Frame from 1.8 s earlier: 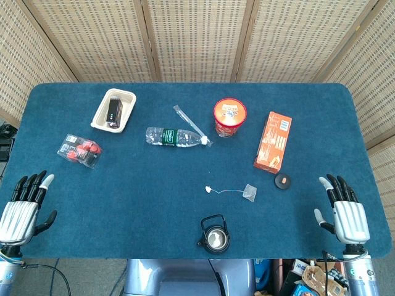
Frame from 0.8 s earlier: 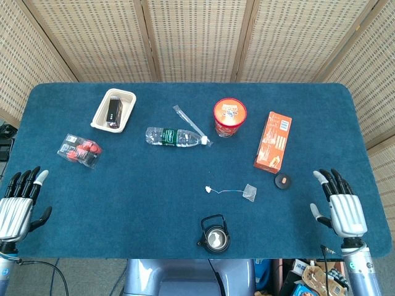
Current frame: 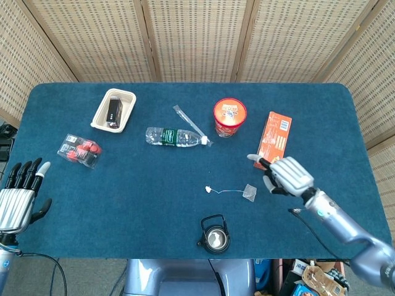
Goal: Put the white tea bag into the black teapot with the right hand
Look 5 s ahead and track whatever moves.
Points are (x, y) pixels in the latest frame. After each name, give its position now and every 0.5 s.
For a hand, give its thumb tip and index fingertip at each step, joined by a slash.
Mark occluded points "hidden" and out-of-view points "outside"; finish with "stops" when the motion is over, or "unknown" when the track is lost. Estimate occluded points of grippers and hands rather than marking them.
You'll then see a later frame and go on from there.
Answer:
right robot hand: (265, 177)/(249, 157) (235, 181)/(217, 170) (223, 190)/(207, 183) (218, 195)/(202, 190) (217, 197)/(201, 192) (218, 195)/(203, 191) (227, 189)/(214, 184) (236, 182)/(223, 176) (236, 181)/(225, 171) (229, 184)/(221, 173) (222, 187)/(216, 178)

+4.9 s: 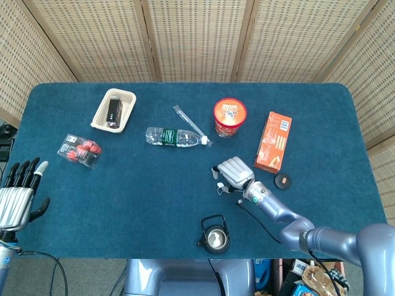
right robot hand: (222, 187)/(216, 178) (222, 187)/(217, 179) (222, 188)/(218, 180) (223, 189)/(219, 182) (223, 191)/(219, 184) (222, 191)/(219, 185) (221, 189)/(220, 184) (221, 188)/(220, 185) (220, 187)/(219, 185) (221, 183)/(220, 181) (229, 177)/(229, 175)

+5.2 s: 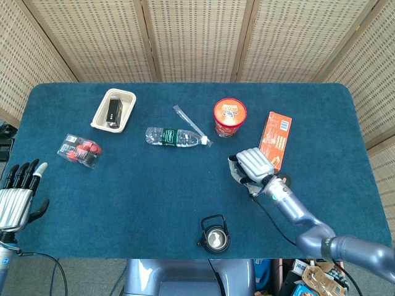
white tea bag: (253, 189) (228, 184) (219, 196) (226, 211) (225, 217) (221, 233) (227, 241) (218, 236) stops
right robot hand: (233, 175)/(233, 172) (236, 176)/(236, 174) (233, 186)/(233, 183) (231, 200)/(230, 197) (232, 214)/(231, 211) (231, 224)/(230, 220) (227, 233)/(226, 230) (224, 238)/(223, 235) (223, 239)/(222, 236) (224, 239)/(222, 235) (228, 235)/(220, 230)

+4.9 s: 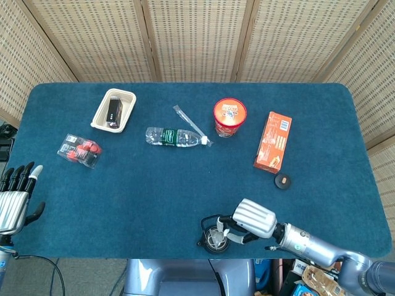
right robot hand: (228, 235)/(220, 230) (231, 236)/(220, 230) (233, 236)/(217, 231) (232, 238)/(215, 233) (231, 243)/(215, 237) (231, 244)/(215, 239) (232, 244)/(217, 238) (233, 242)/(219, 236) (238, 231)/(222, 223) (256, 203)/(243, 188) (287, 192)/(285, 168)

